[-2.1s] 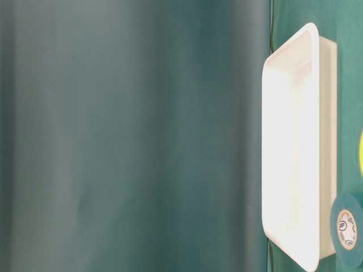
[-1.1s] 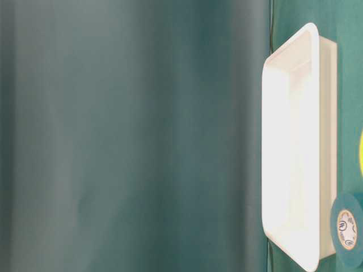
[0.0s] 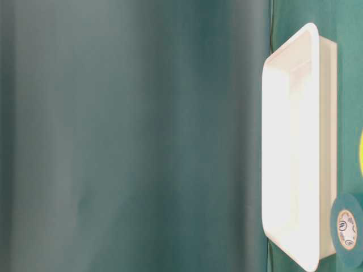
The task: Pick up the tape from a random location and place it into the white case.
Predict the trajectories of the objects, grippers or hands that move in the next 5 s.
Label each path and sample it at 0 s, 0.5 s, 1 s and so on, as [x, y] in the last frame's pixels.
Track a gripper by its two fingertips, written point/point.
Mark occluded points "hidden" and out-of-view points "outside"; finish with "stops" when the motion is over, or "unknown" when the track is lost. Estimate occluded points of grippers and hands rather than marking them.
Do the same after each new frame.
black robot gripper: outside outside outside [42, 208]/[72, 187] [55, 180]/[80, 163] [82, 158]/[100, 145] [171, 162]/[170, 148] [196, 171]/[189, 154] [197, 173]/[189, 155] [232, 173]/[219, 158] [291, 174]/[274, 159]

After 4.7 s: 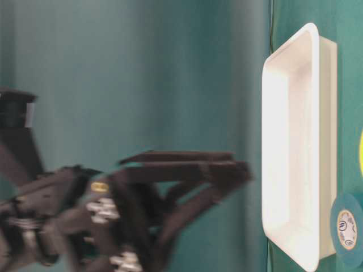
yellow tape roll: [362, 154] [362, 154] [362, 154] [362, 154] hidden hidden [362, 154] [362, 154] [362, 154] [334, 165] [264, 181]
black robot gripper: [250, 173]/[234, 159] [319, 175]/[301, 160] [362, 176]/[342, 160] outside outside outside outside outside outside [350, 172]/[329, 167] [290, 184]/[272, 176]

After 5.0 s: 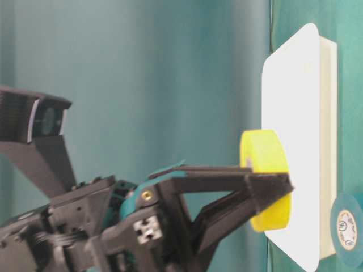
yellow tape roll: [266, 181] [175, 192] [165, 197] [156, 203] [156, 202] [157, 196] [149, 179] [137, 170] [136, 171] [140, 170] [169, 166]
black robot gripper: [292, 184]/[274, 176] [191, 198]/[179, 188] [180, 206]/[169, 193] [170, 214]/[160, 197] [169, 213]/[160, 197] [169, 204]/[162, 192] [158, 176]/[156, 177] [143, 161]/[142, 167] [143, 162]/[142, 168] [147, 161]/[146, 167] [176, 156]/[175, 163]

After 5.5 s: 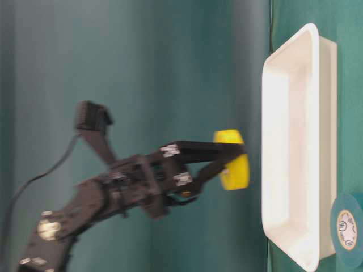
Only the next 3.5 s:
yellow tape roll: [232, 160] [265, 163] [296, 165] [299, 166] stops
black robot gripper: [244, 149]/[241, 157] [278, 152]/[274, 159] [311, 154]/[305, 161] [313, 152]/[306, 163] [302, 149]/[294, 164] [245, 145]/[236, 161] [186, 146]/[183, 161] [166, 151]/[166, 165]

